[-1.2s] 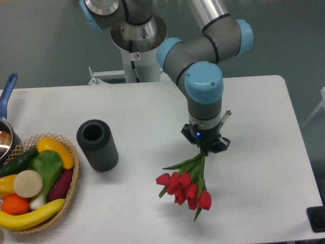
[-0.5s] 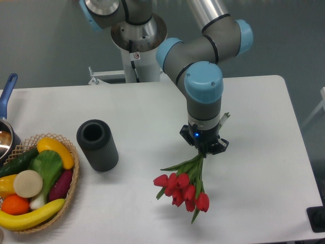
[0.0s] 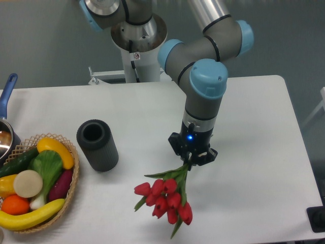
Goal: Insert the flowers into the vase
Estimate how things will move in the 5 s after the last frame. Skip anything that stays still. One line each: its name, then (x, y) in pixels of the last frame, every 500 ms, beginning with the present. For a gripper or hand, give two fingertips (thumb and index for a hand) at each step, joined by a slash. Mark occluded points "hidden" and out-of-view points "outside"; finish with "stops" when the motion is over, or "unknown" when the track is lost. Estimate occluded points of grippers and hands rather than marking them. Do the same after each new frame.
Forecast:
red tulip bouquet: (169, 193) (144, 192) (108, 175) (83, 139) (61, 107) (61, 112) (62, 117) (66, 125) (65, 133) (67, 138) (74, 133)
gripper: (189, 168)/(189, 168) (167, 170)/(167, 170) (125, 165)/(125, 165) (102, 138)/(102, 138) (78, 120)/(78, 120) (78, 120)/(77, 120) (81, 128)/(80, 126) (84, 134)/(82, 131) (87, 138)/(82, 131) (90, 142)/(81, 129) (96, 143)/(82, 123)

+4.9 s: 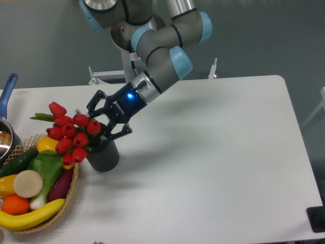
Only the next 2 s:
red tulip bouquet: (74, 134) (75, 129) (77, 138) (78, 148) (79, 153)
dark cylindrical vase: (100, 146) (100, 146) (101, 153) (103, 160) (104, 164)
human hand: outside (90, 202)/(107, 196) (91, 193)/(113, 183) (92, 184)/(119, 171) (92, 179)/(122, 164)
gripper: (92, 142)/(81, 127) (115, 136)/(93, 112) (164, 132)/(137, 114) (218, 140)/(188, 129) (234, 138)/(205, 130)

